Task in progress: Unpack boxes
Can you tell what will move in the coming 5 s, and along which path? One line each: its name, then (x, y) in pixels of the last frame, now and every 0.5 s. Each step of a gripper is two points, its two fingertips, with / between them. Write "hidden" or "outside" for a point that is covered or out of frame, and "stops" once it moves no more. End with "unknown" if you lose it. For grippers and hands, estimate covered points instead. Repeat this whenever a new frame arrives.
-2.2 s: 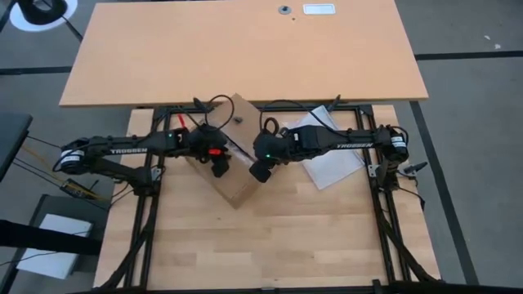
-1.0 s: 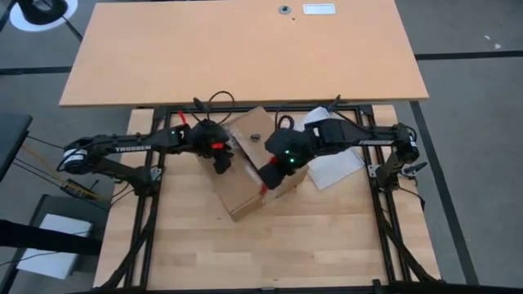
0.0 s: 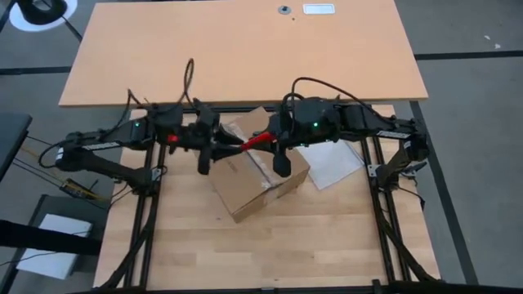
red utility knife: (257, 141) (254, 142) (234, 164) (193, 207) (191, 215) stops
robot's left gripper: (245, 142)/(244, 150) (252, 148)/(252, 155) (231, 172)/(231, 173) (180, 215)/(180, 216) (171, 218)/(172, 222) (205, 199)/(207, 205) (211, 161)/(214, 166) (211, 150)/(213, 156) (211, 148)/(213, 154) (212, 149)/(214, 155) (220, 152)/(223, 159)
robot's right gripper: (251, 146)/(251, 142) (248, 146)/(248, 142) (262, 152)/(261, 139) (279, 161)/(279, 148) (277, 161)/(277, 148) (282, 152)/(283, 140) (257, 133)/(259, 121) (256, 139)/(257, 131) (259, 136)/(260, 134) (294, 162)/(293, 159) (325, 214)/(325, 210)

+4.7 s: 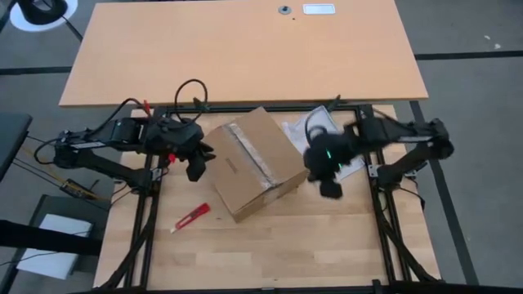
robot's left gripper: (214, 150)/(216, 157) (224, 156)/(226, 162) (227, 157)/(230, 163) (228, 157)/(231, 163) (228, 158)/(231, 164) (230, 160)/(232, 167) (243, 175)/(243, 181) (239, 182)/(241, 187) stops
robot's right gripper: (310, 183)/(310, 179) (329, 224)/(330, 221) (329, 224)/(331, 219) (329, 223)/(331, 215) (321, 221)/(323, 206) (294, 206)/(292, 191) (279, 193)/(277, 180) (280, 187)/(279, 174) (277, 186)/(276, 174) (276, 186)/(274, 175) (278, 180)/(277, 172)

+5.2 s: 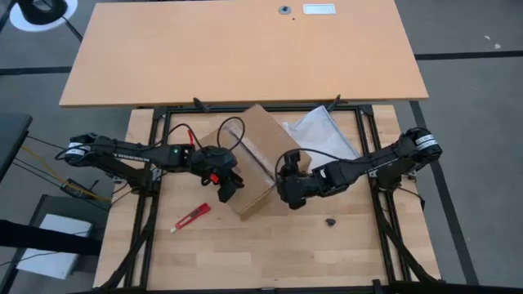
cardboard box: (252, 163) (248, 160) (252, 154) (244, 164) (243, 163) (240, 160) (240, 160) (240, 160) (246, 158) (252, 156) (258, 154)
robot's left gripper: (243, 182)/(244, 187) (241, 183)/(243, 188) (241, 184)/(242, 189) (241, 185)/(242, 190) (237, 178)/(239, 183) (214, 163)/(217, 169) (221, 159)/(223, 165) (199, 195)/(201, 202) (187, 209)/(190, 215) (199, 209)/(202, 215) (216, 198)/(219, 203)
robot's right gripper: (278, 176)/(277, 173) (287, 145)/(287, 145) (316, 124)/(316, 124) (314, 152)/(314, 152) (312, 151)/(316, 147) (297, 131)/(302, 125) (282, 152)/(285, 143) (268, 169)/(270, 160) (264, 170)/(267, 162) (262, 169)/(266, 161) (260, 166)/(267, 157)

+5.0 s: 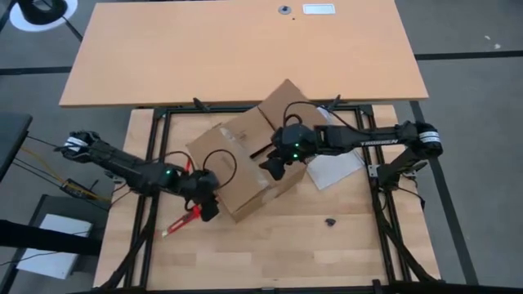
cardboard box: (258, 154) (261, 153) (261, 153) (261, 153) (256, 157) (251, 160) (244, 167) (242, 171) (247, 167) stops
robot's left gripper: (216, 198)/(219, 203) (222, 195)/(224, 201) (211, 181)/(213, 187) (220, 136)/(224, 143) (230, 159)/(233, 166) (208, 178)/(211, 184) (188, 203)/(190, 210) (194, 203)/(196, 209) (196, 189)/(198, 197) (208, 165)/(211, 172) (242, 184)/(243, 189)
robot's right gripper: (260, 166)/(267, 157) (247, 176)/(251, 169) (238, 176)/(238, 169) (235, 180)/(234, 171) (236, 186)/(235, 177) (239, 185)/(239, 177) (264, 183)/(265, 173) (270, 181)/(271, 171) (270, 181)/(271, 171) (262, 177)/(262, 166) (261, 158)/(261, 144)

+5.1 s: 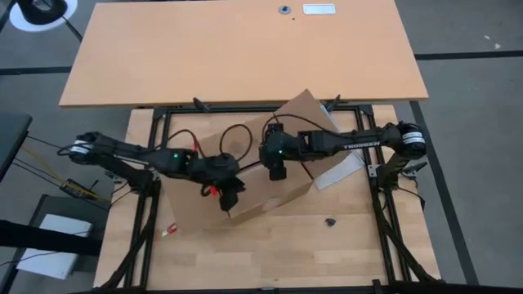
cardboard box: (248, 166) (249, 164) (248, 161) (245, 156) (247, 156) (248, 158) (250, 157) (252, 157) (254, 156) (260, 155) (261, 153)
robot's left gripper: (244, 185)/(246, 189) (240, 189)/(242, 193) (243, 189)/(245, 193) (246, 193)/(247, 197) (243, 182)/(245, 187) (243, 170)/(244, 175) (243, 170)/(242, 175) (240, 162)/(240, 166) (251, 169)/(252, 172) (244, 154)/(245, 157) (244, 105)/(245, 108)
robot's right gripper: (261, 159)/(260, 145) (260, 166)/(258, 154) (256, 144)/(257, 131) (245, 137)/(249, 123) (259, 162)/(264, 150) (264, 161)/(271, 152) (267, 165)/(273, 156) (268, 175)/(275, 165) (267, 177)/(273, 167) stops

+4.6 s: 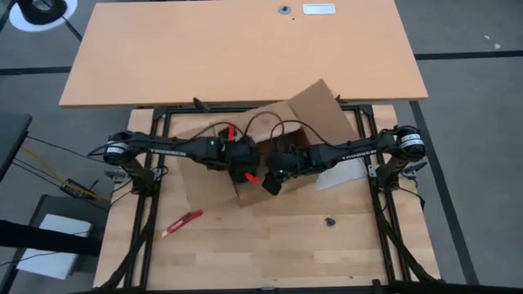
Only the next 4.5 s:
round red lid: hidden (248, 147) (248, 147) (253, 156) (256, 159) (256, 159) (256, 159) (256, 159) (250, 159) (244, 159)
white tube: hidden (236, 140) (236, 140) (241, 149) (243, 152) (243, 152) (243, 152) (243, 152) (237, 155) (232, 152)
robot's left gripper: (246, 145)/(247, 149) (241, 99)/(243, 102) (226, 92)/(229, 94) (235, 123)/(237, 124) (244, 81)/(246, 83) (261, 137)/(262, 141) (255, 168)/(255, 171) (253, 168)/(253, 172) (258, 172)/(257, 175) (277, 157)/(276, 160)
robot's right gripper: (266, 178)/(273, 168) (267, 180)/(273, 170) (267, 181)/(273, 171) (267, 176)/(273, 166) (265, 172)/(270, 161) (284, 188)/(287, 175) (300, 212)/(305, 199) (297, 221)/(301, 209) (293, 210)/(299, 199) (292, 202)/(298, 192)

